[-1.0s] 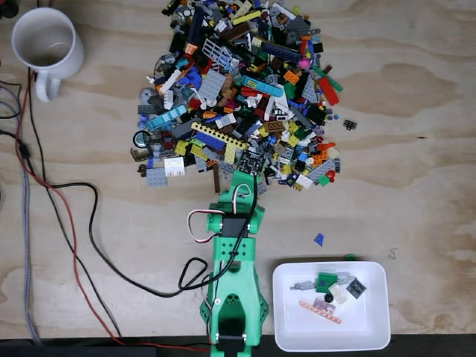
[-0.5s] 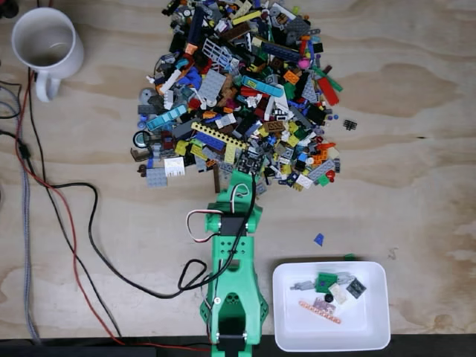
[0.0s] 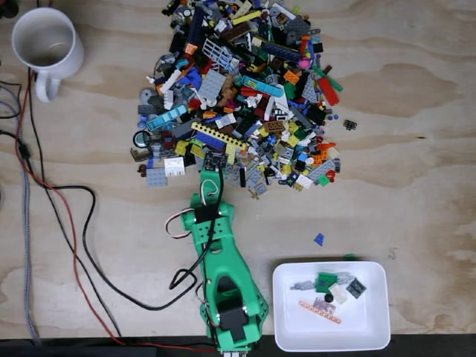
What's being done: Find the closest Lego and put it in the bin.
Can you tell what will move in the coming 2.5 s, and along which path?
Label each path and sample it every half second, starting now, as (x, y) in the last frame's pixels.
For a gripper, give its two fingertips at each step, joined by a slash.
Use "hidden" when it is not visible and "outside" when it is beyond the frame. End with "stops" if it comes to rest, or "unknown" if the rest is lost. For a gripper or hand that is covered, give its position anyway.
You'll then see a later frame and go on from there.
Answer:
gripper: (214, 212)/(212, 220) (220, 195)/(217, 203) (218, 186)/(218, 189) (218, 186)/(217, 189) (292, 211)/(289, 214) (334, 286)/(330, 287)

